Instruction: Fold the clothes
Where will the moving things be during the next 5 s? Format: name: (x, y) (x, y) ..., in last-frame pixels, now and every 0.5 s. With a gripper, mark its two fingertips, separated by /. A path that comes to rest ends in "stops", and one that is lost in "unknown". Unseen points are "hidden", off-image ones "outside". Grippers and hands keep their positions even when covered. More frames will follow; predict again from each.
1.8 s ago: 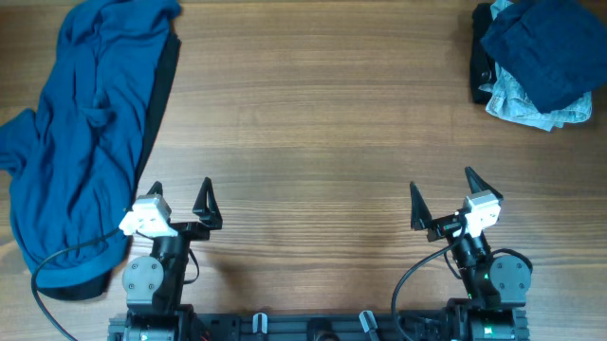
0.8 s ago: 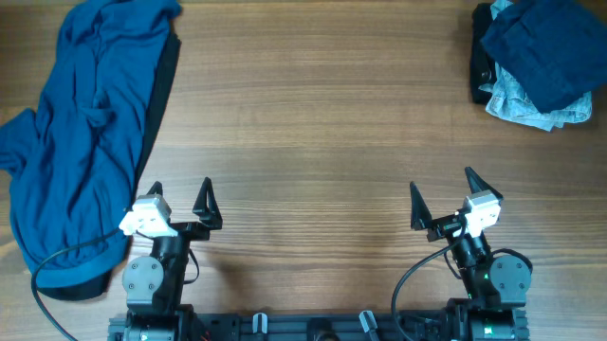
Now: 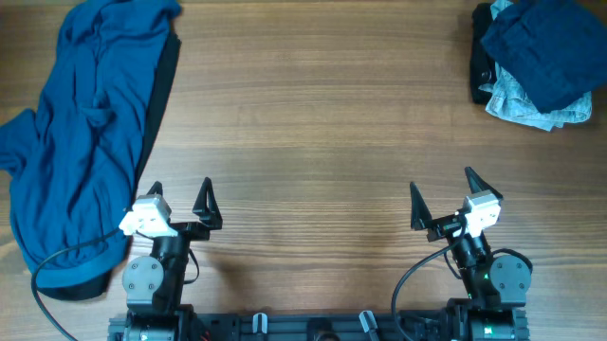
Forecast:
robot's left gripper: (159, 183)/(206, 180) (159, 183)/(206, 180) (159, 183)/(206, 180) (159, 184)/(206, 180) (160, 184)/(206, 180) (160, 184)/(206, 180) (166, 172)/(212, 177) (152, 163)/(197, 144) (76, 277)/(76, 224) (80, 266)/(79, 221) (89, 288)/(87, 244)
robot's right gripper: (414, 183)/(464, 168) (414, 183)/(464, 168) (418, 182)/(471, 167) (400, 195)/(454, 163) (401, 125)/(449, 95) (404, 105)/(452, 71) (400, 105)/(443, 81) (427, 69)/(477, 60) (461, 77)/(505, 84) (460, 80)/(503, 88) (455, 85)/(497, 95)

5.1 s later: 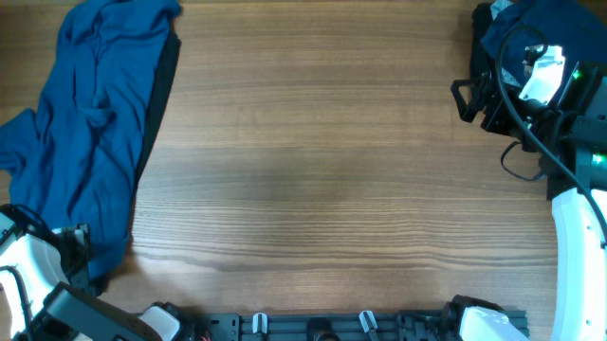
blue shirt: (83, 142) (85, 133) (87, 125) (108, 113) (143, 100) (184, 100) (212, 107) (214, 108) (214, 108) (214, 108) (234, 110)
robot's left gripper: (84, 290)/(82, 246) (83, 276)/(82, 259) (59, 247)/(59, 247) (136, 112)/(136, 112) (226, 108)/(226, 108) (322, 116)/(322, 116) (262, 107)/(312, 103) (106, 147)/(143, 108) (109, 155)/(146, 117) stops
robot's right gripper: (455, 85)/(497, 95) (454, 86)/(496, 97) (455, 86)/(496, 97) (453, 91)/(493, 104) (451, 95)/(491, 109) (462, 92)/(499, 116) (453, 96)/(486, 122) (257, 145)/(293, 149) (237, 165)/(269, 180) (247, 163)/(270, 175) (253, 166)/(261, 170)

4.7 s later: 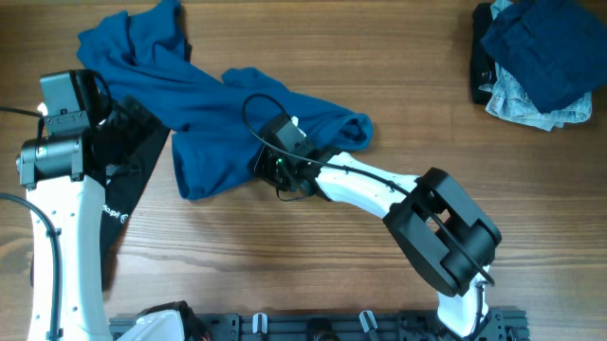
blue shirt: (214, 108) (247, 111) (279, 114) (302, 117) (309, 120) (316, 123) (325, 134) (333, 145) (336, 146) (337, 146) (328, 153)
black shirt with white logo: (106, 167) (107, 165) (108, 162) (110, 160) (111, 157) stops
robot's left gripper: (109, 157)/(146, 118) (110, 159)/(147, 120) (138, 151)/(172, 116) (178, 106)/(212, 80) (177, 86)/(211, 69) (179, 87)/(209, 75) (198, 91)/(199, 91) (171, 120)/(172, 120) (169, 115)/(169, 115) stops
robot's right gripper: (251, 166)/(265, 173) (269, 172)/(269, 173) (394, 139)/(394, 140) (452, 163)/(453, 163) (451, 161)/(452, 162) (450, 158)/(452, 159) (450, 151)/(453, 153) (423, 164)/(429, 170) (406, 224)/(429, 241) (393, 204)/(419, 223) (416, 197)/(418, 199)

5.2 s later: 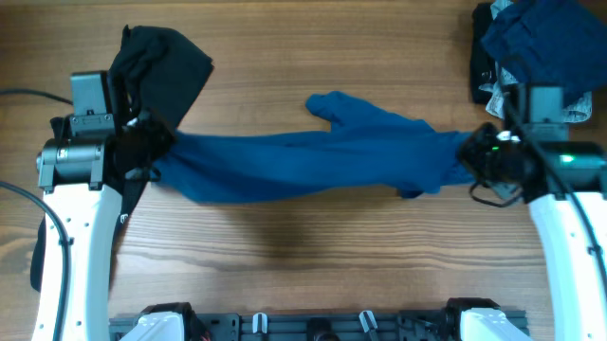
blue shirt: (322, 157) (333, 184) (337, 194) (337, 194) (337, 194) (350, 173) (364, 155) stops
robot's left gripper: (158, 135)/(158, 135) (183, 194)/(192, 189) (167, 173)/(207, 147) (182, 183)/(219, 162) (181, 184)/(220, 161) (183, 184)/(218, 164) (211, 171)/(245, 158) (227, 155)/(260, 128) (230, 163)/(252, 132) (239, 168)/(243, 164) (223, 170)/(225, 168)
robot's right gripper: (467, 156)/(469, 159) (491, 186)/(501, 196) (434, 96)/(474, 118) (310, 113)/(347, 104) (332, 119)/(358, 109) (354, 56)/(355, 55) (394, 31)/(439, 33) (379, 66)/(425, 79) (381, 91)/(426, 107) (382, 98)/(428, 117) (437, 146)/(476, 188)

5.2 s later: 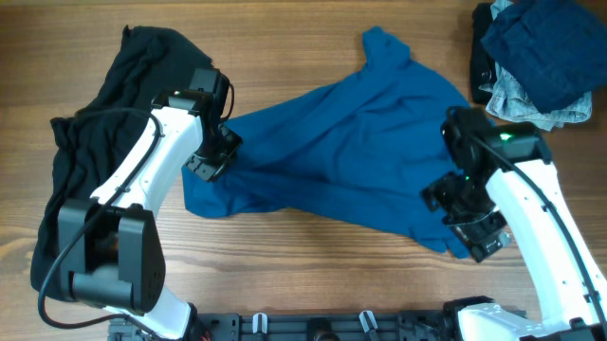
blue shirt: (360, 154) (360, 154) (359, 150) (360, 138) (352, 143) (332, 92) (339, 77) (331, 52) (324, 47) (319, 55) (270, 59)
robot's left gripper: (223, 169)/(225, 167) (222, 169)/(224, 166) (222, 172)/(222, 172) (188, 128)/(188, 128) (189, 138)/(189, 138) outside (159, 93)/(159, 93) outside outside outside outside
robot's right gripper: (436, 211)/(472, 253) (395, 222)/(420, 255) (404, 234)/(405, 235) (457, 123)/(457, 123) (496, 111)/(496, 111) outside (459, 65)/(462, 66) outside outside outside outside

